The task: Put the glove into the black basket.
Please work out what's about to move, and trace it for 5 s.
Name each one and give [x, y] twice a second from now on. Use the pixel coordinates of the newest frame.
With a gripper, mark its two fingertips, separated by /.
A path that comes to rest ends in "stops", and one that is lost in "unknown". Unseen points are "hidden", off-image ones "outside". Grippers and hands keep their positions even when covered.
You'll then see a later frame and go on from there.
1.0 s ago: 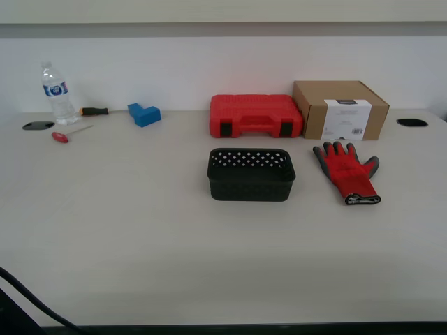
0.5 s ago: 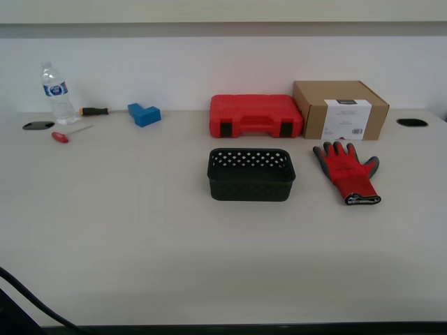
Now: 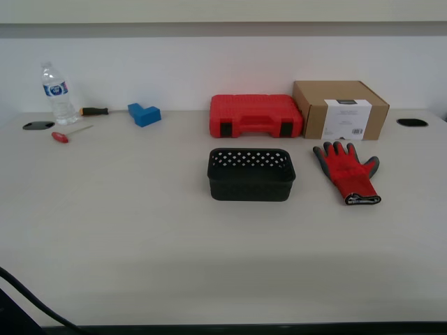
robot's right gripper: outside outside [427, 32]/[427, 32] [400, 83]/[400, 83] [378, 108]/[378, 108] [351, 135]/[351, 135] [358, 141]/[358, 141] [358, 134]/[358, 134] [360, 158]/[372, 162] [360, 157]/[377, 160] [356, 170]/[371, 174]

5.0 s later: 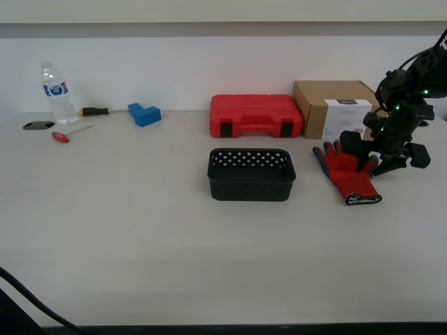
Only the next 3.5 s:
red and black work glove: [348, 173] [344, 164] [345, 142] [315, 125] [293, 145] [270, 164] [254, 164] [260, 166]
black perforated basket: [251, 174] [251, 174] [251, 174] [250, 174] [249, 174] [248, 173] [241, 170] [241, 170]
robot's right gripper: [356, 170]/[371, 174] [356, 165]/[356, 165] [353, 127]/[353, 127] [319, 89]/[319, 89] [267, 102]/[267, 102] [265, 138]/[266, 138] [260, 141]/[262, 141] [253, 118]/[263, 119]

